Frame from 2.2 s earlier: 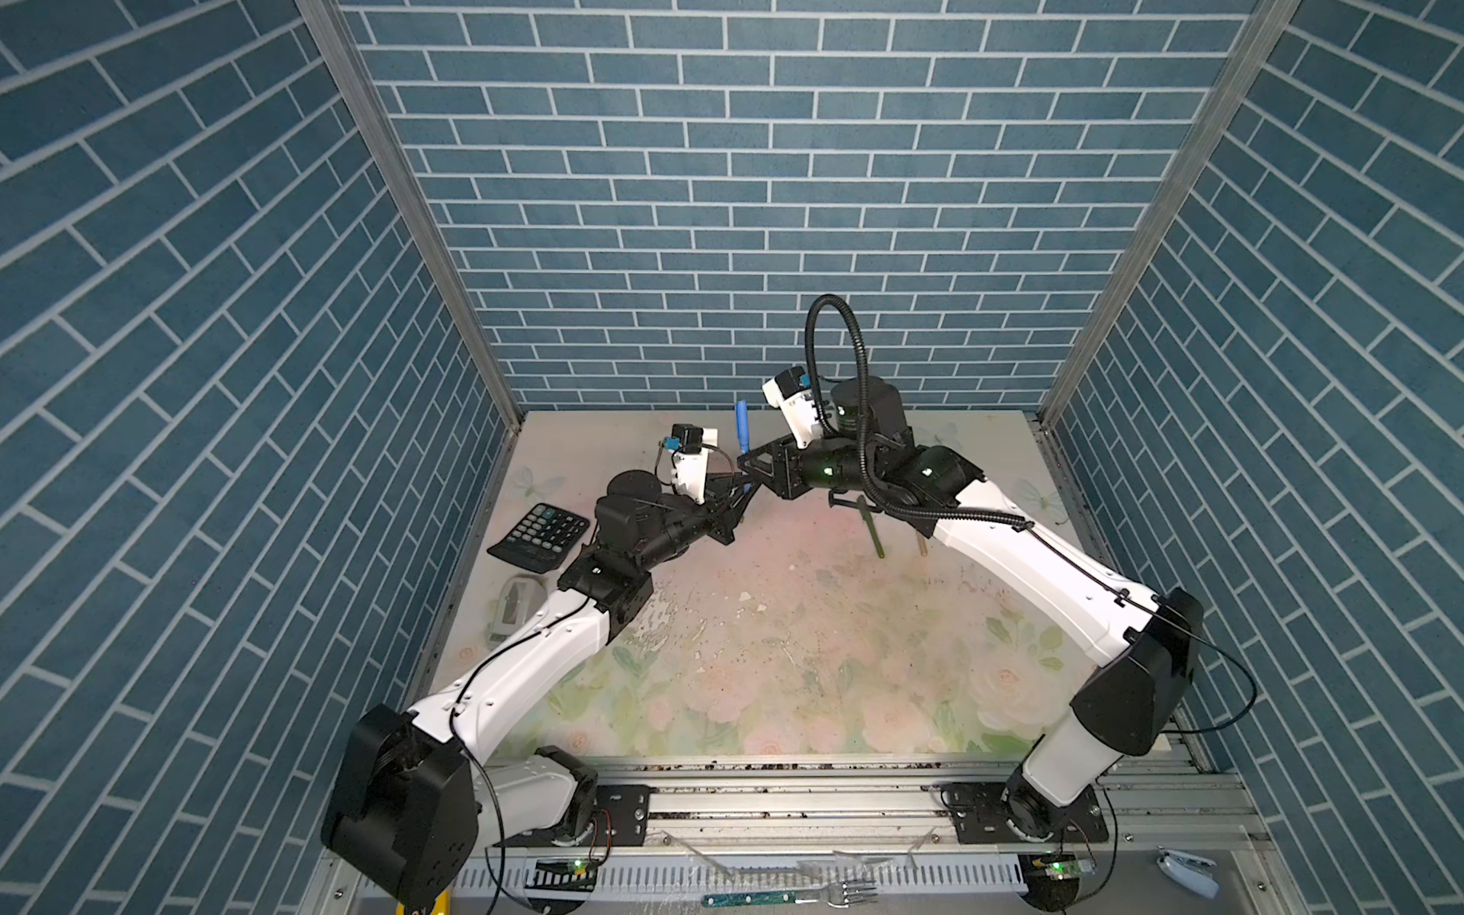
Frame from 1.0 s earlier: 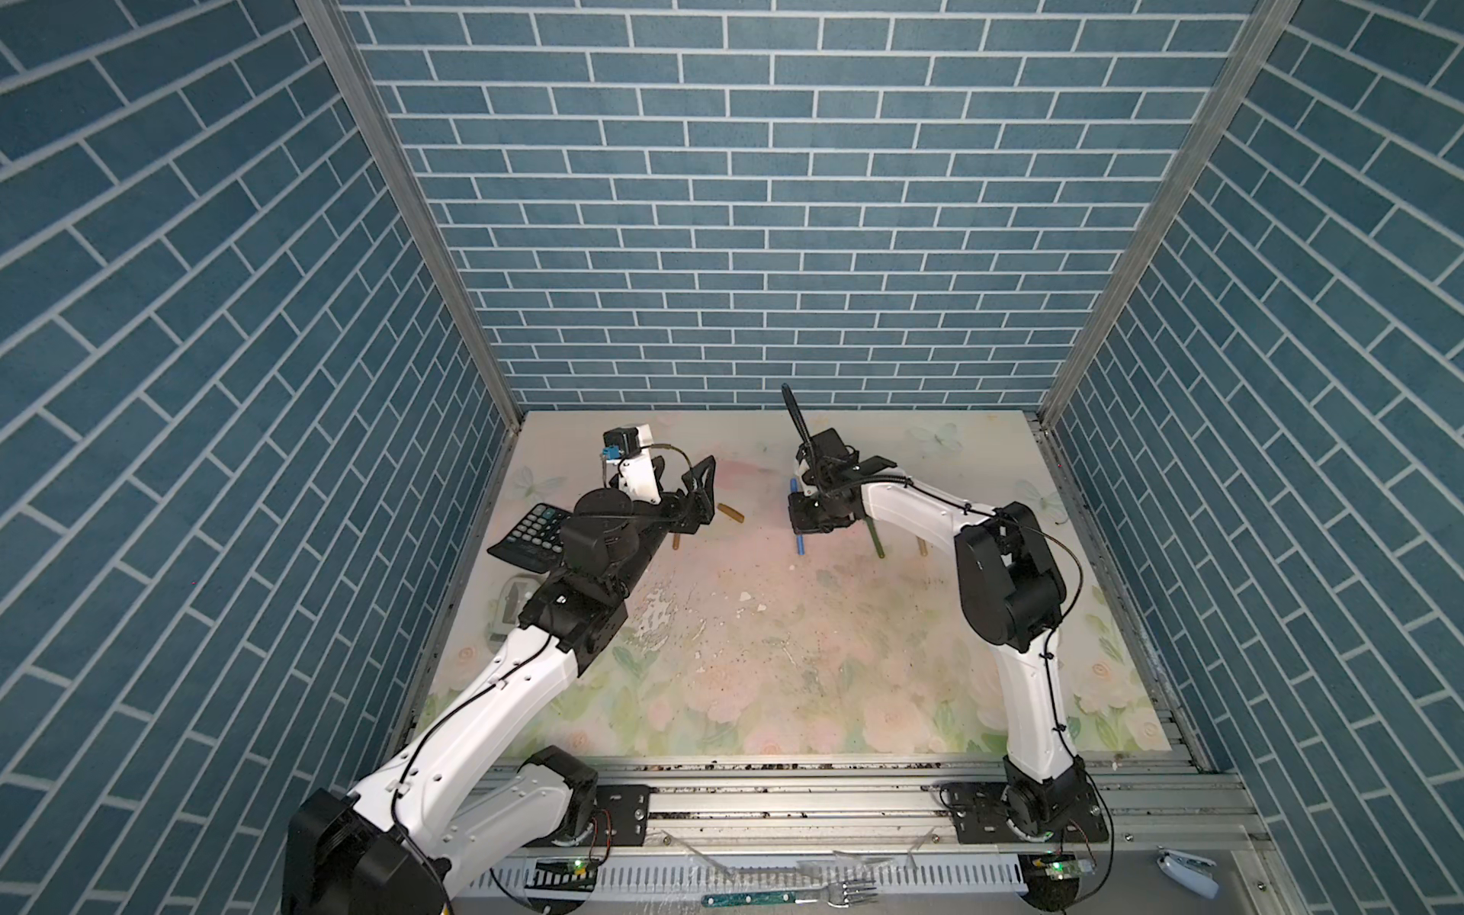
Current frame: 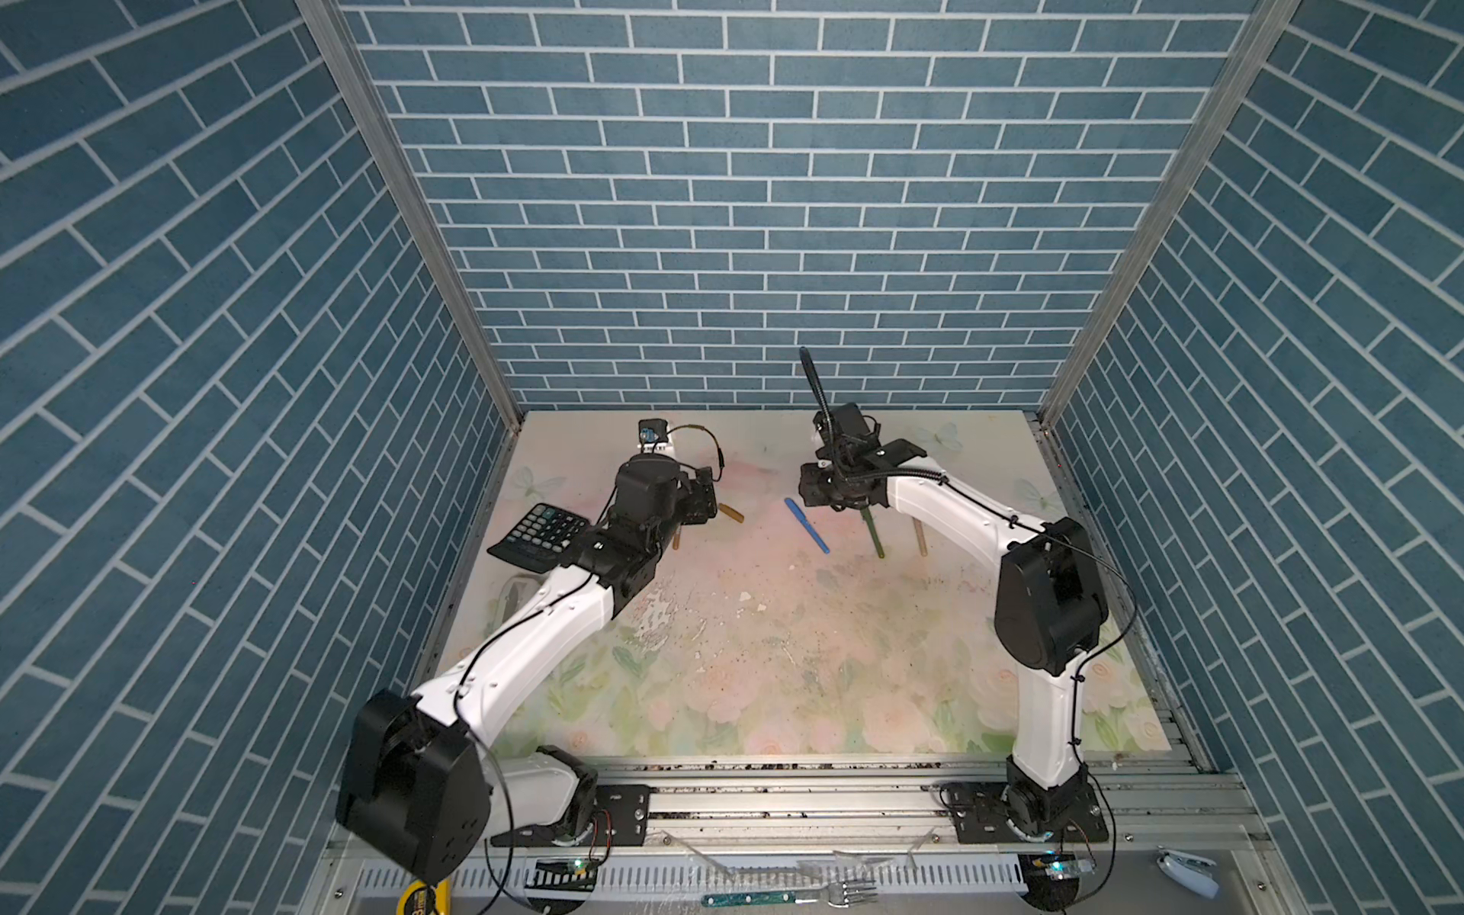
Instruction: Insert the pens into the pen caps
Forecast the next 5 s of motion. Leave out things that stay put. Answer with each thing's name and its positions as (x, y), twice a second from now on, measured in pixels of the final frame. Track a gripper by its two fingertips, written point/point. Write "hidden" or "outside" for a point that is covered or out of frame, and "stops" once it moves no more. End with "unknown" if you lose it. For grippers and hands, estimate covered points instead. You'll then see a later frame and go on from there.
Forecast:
orange-brown pen body: (677, 522) (677, 522) (677, 522) (677, 522) (677, 522) (681, 522) (729, 482) (752, 466) (759, 463) (748, 459) (719, 453)
robot's left gripper: (665, 474)/(709, 472) (652, 505)/(687, 505) (665, 526)/(688, 528) (673, 528)/(688, 530) (674, 536)/(683, 537) (682, 537)/(686, 537) (722, 500)/(726, 501) (752, 491)/(755, 493) stops
robot's right gripper: (799, 491)/(819, 489) (821, 523)/(838, 521) (824, 517)/(841, 515) (825, 522)/(841, 520) (824, 523)/(839, 521) (824, 522)/(839, 520) (803, 502)/(824, 501) (762, 469)/(782, 466) (753, 457)/(758, 457) stops

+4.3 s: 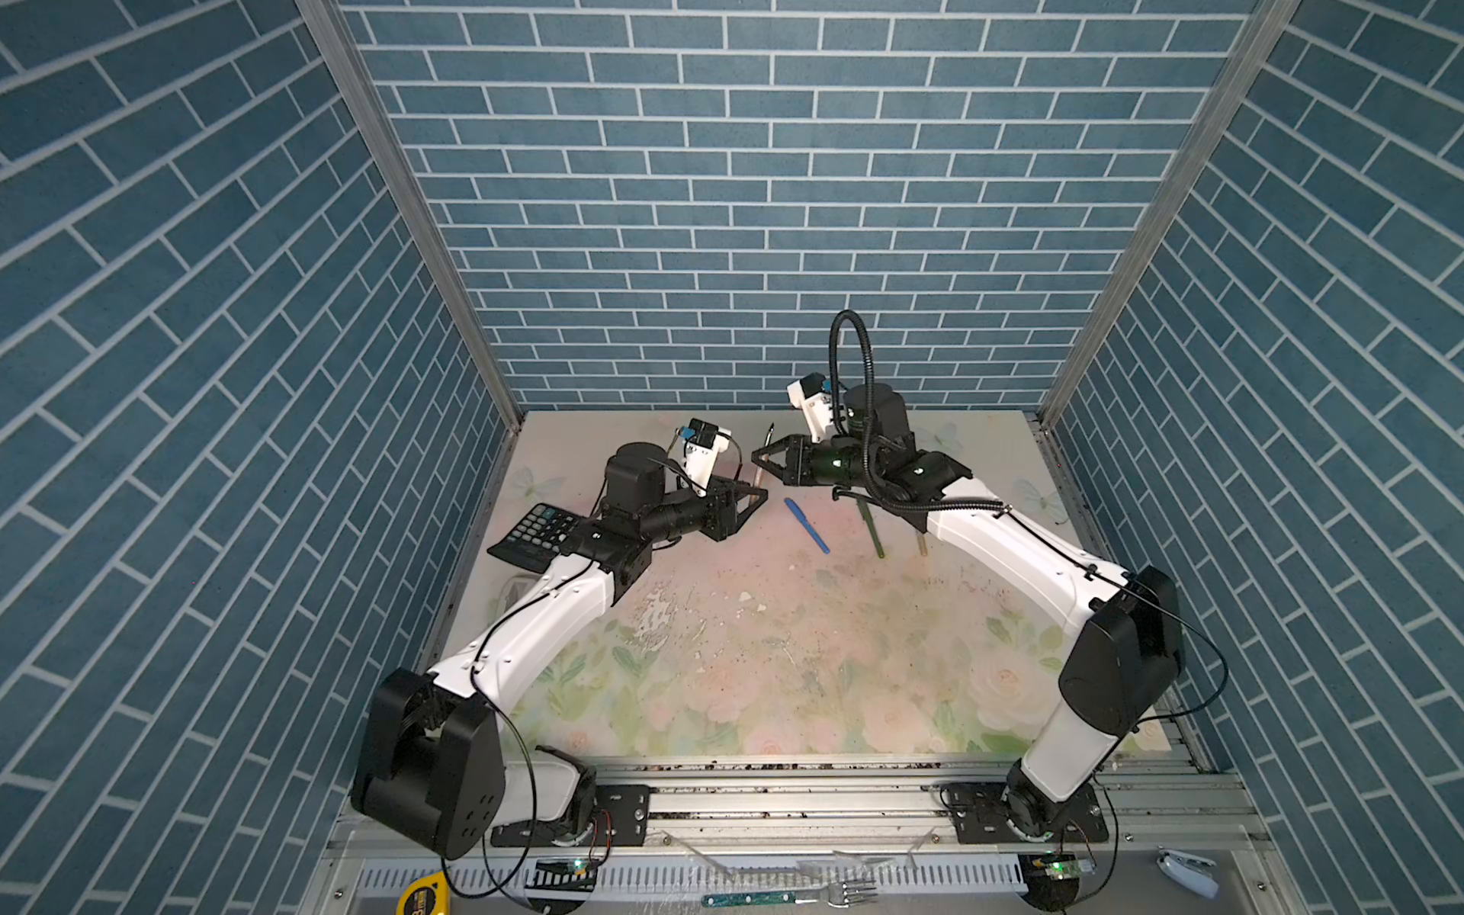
orange-brown pen body: (762, 462) (732, 456) (703, 450) (667, 442) stops
orange-brown pen cap: hidden hidden hidden (730, 512) (730, 512) (726, 518) (716, 538) hidden hidden hidden hidden
robot's left gripper: (751, 487)/(767, 495) (756, 491)/(763, 494) (752, 493)/(756, 494) (673, 464)/(678, 464) stops
robot's right gripper: (753, 457)/(757, 457) (749, 460)/(753, 460) (744, 462)/(756, 463) (746, 469)/(771, 469) (733, 493)/(758, 489) (723, 511)/(747, 504) (710, 533)/(732, 522) (724, 556)/(741, 546) (712, 540)/(726, 534) stops

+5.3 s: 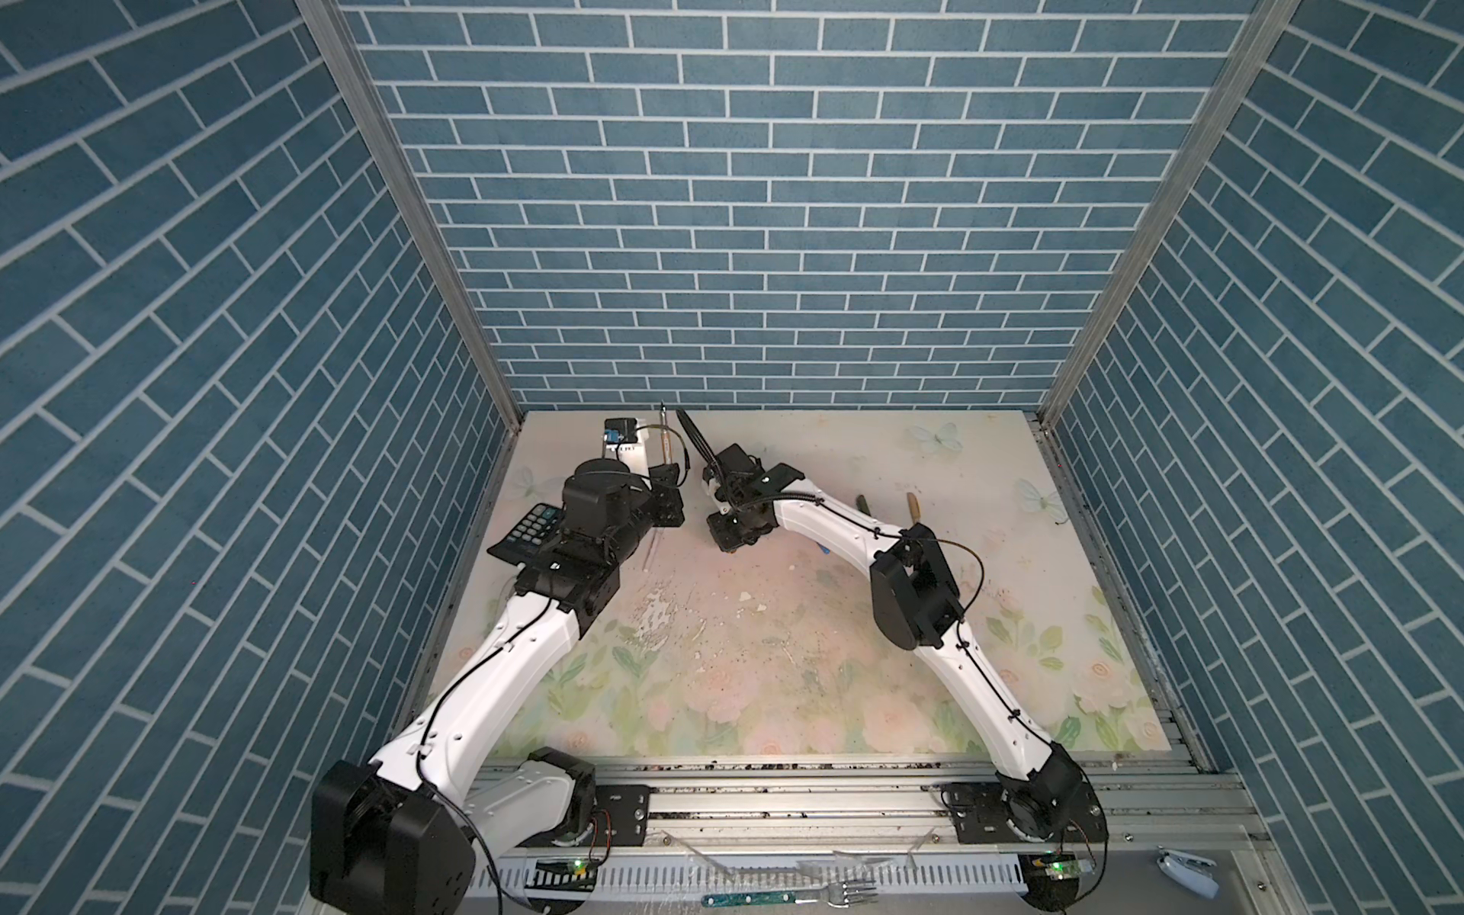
orange-brown pen body: (666, 444) (666, 444) (668, 444) (669, 444) (673, 446) (676, 446) (677, 446) (677, 446) (683, 446) (732, 460) (782, 478)
orange-brown pen cap: hidden hidden hidden (796, 597) (796, 597) (796, 597) (796, 597) (798, 595) hidden hidden (817, 414)
robot's left gripper: (671, 468)/(676, 468) (672, 468)/(676, 468) (674, 468)/(679, 468) (676, 466)/(681, 466) (679, 467)/(684, 467) (683, 469)/(687, 469) (683, 470)/(688, 470) (683, 470)/(688, 470) (690, 468)/(695, 468) (762, 491)/(765, 492) (782, 505)/(785, 508)
robot's right gripper: (716, 543)/(725, 539) (721, 543)/(727, 540) (762, 567)/(769, 565) (783, 590)/(798, 587) (786, 576)/(798, 573) (789, 592)/(801, 588) (789, 594)/(799, 591) (788, 591)/(795, 588) (786, 554)/(793, 552) (812, 443)/(819, 442) (810, 406)/(817, 405)

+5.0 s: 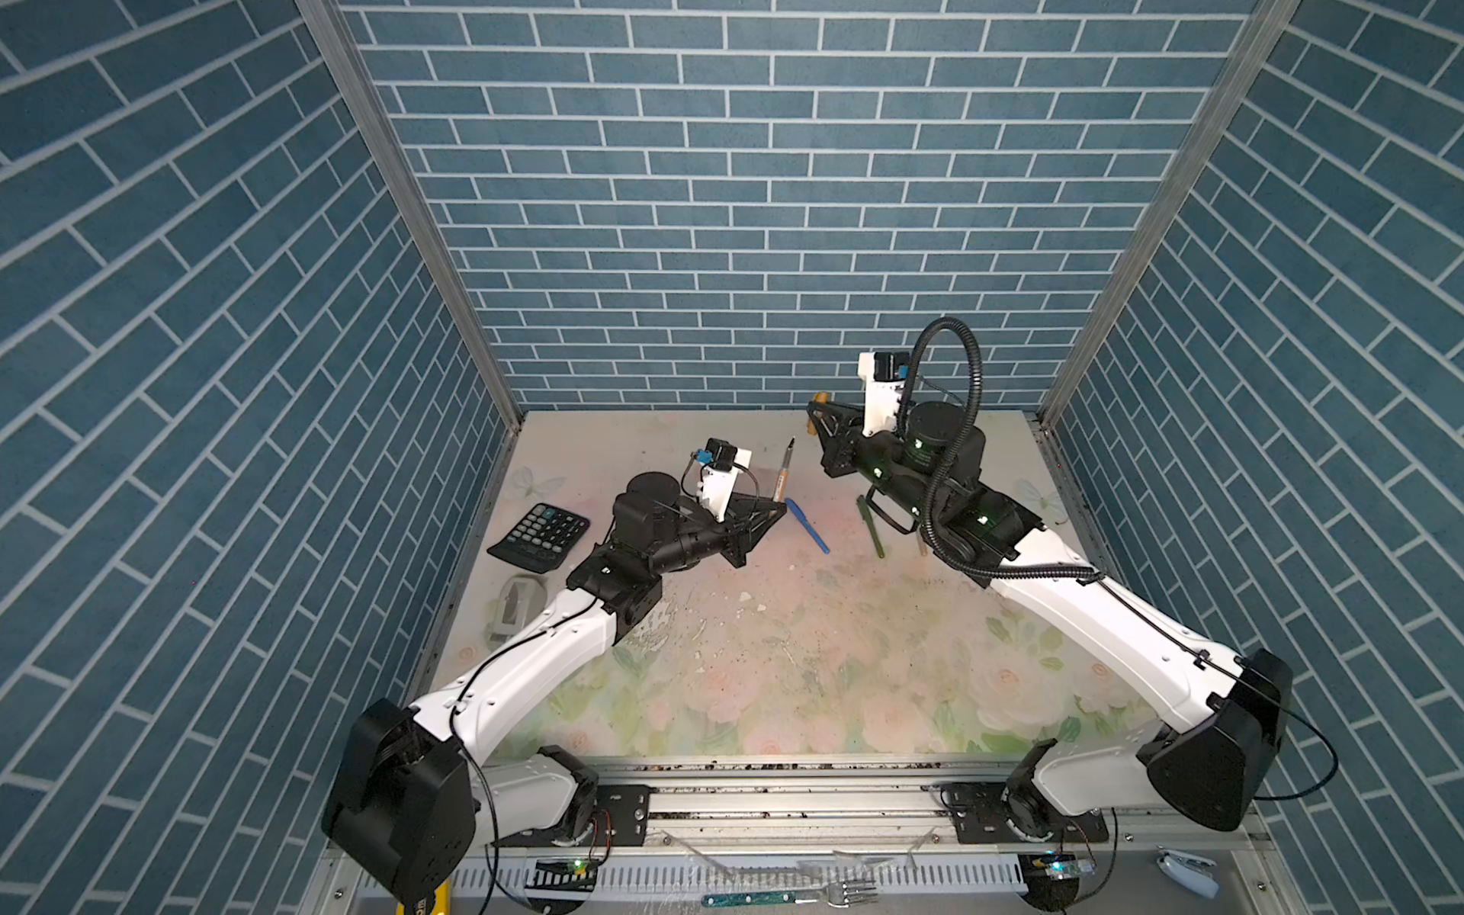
orange-brown pen cap: (817, 414) (808, 416) (798, 423) (795, 431) (786, 444) (777, 450) (771, 444) (769, 442) (770, 445) (775, 446) (782, 434)
robot's right gripper: (810, 406)/(817, 405) (801, 407)/(807, 406) (793, 415)/(799, 414) (790, 422)/(795, 422) (781, 442)/(785, 442) (766, 467)/(778, 466) (783, 477)/(802, 473) (785, 399)/(808, 395) (764, 419)/(773, 417) (770, 427)/(775, 426) (779, 416)/(784, 415)

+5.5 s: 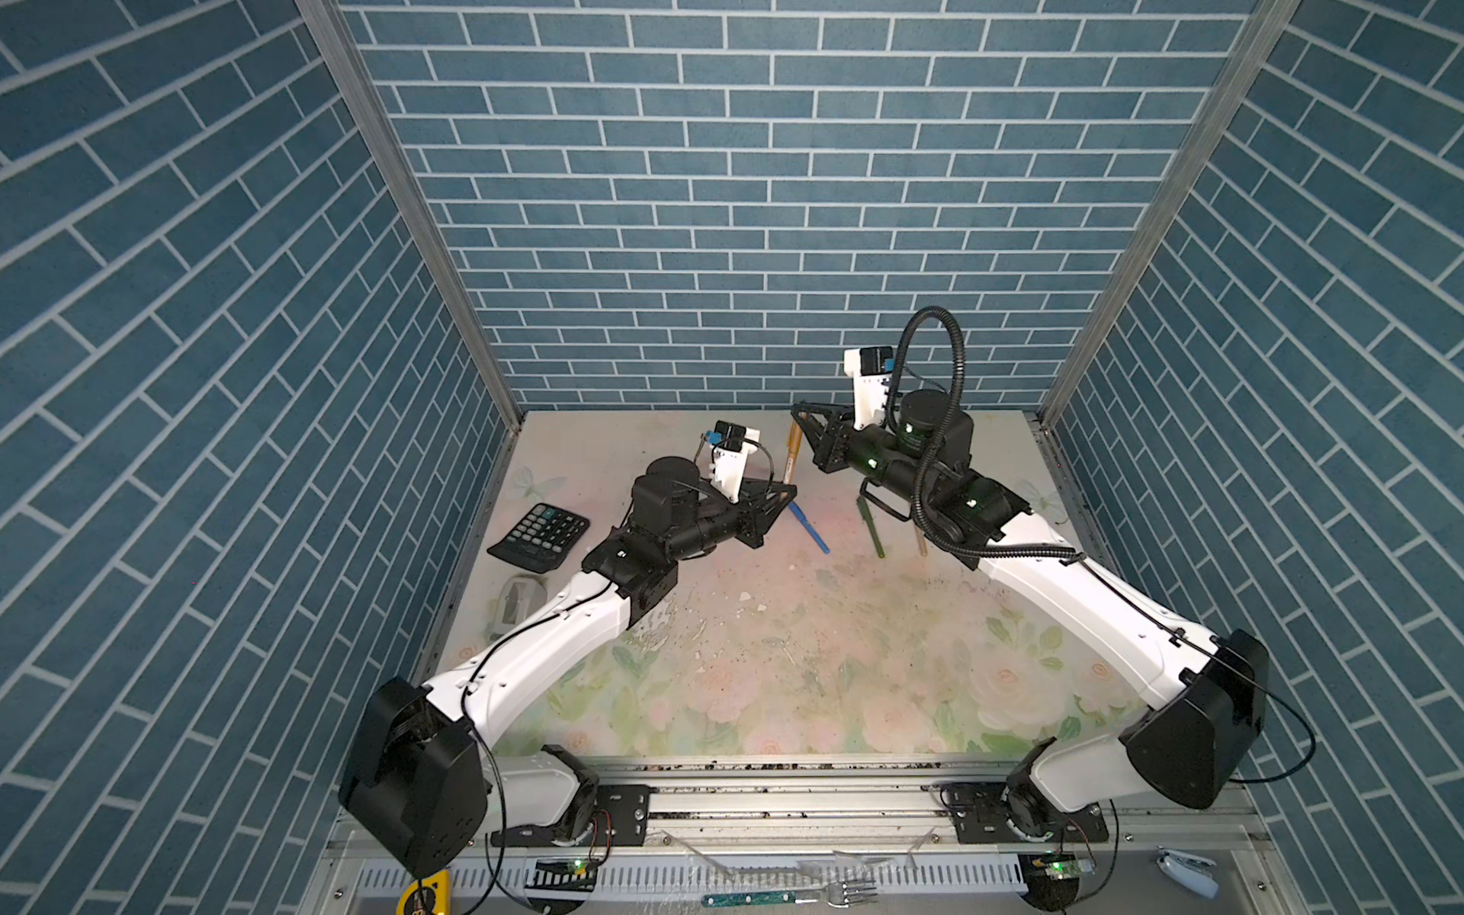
orange-brown pen body: (789, 467) (782, 446) (746, 480) (744, 472) (752, 472) (762, 474) (770, 554) stops
orange-brown pen cap: (794, 432) (787, 412) (743, 448) (741, 438) (751, 438) (762, 439) (765, 527) stops
robot's left gripper: (788, 482)/(791, 484) (785, 469)/(789, 470) (751, 504)/(755, 504) (753, 494)/(757, 494) (754, 497)/(758, 498) (692, 519)/(731, 517) (653, 550)/(697, 545) (656, 547)/(701, 543) (594, 508)/(662, 507) (558, 555)/(616, 553) (571, 537)/(626, 537)
robot's right gripper: (792, 416)/(797, 415) (790, 418)/(802, 415) (778, 431)/(801, 425) (744, 473)/(754, 472) (741, 476)/(746, 475) (759, 471)/(763, 471) (765, 554)/(773, 554) (766, 548)/(786, 546) (823, 477)/(880, 465) (959, 522)/(1018, 524) (961, 556)/(1017, 559)

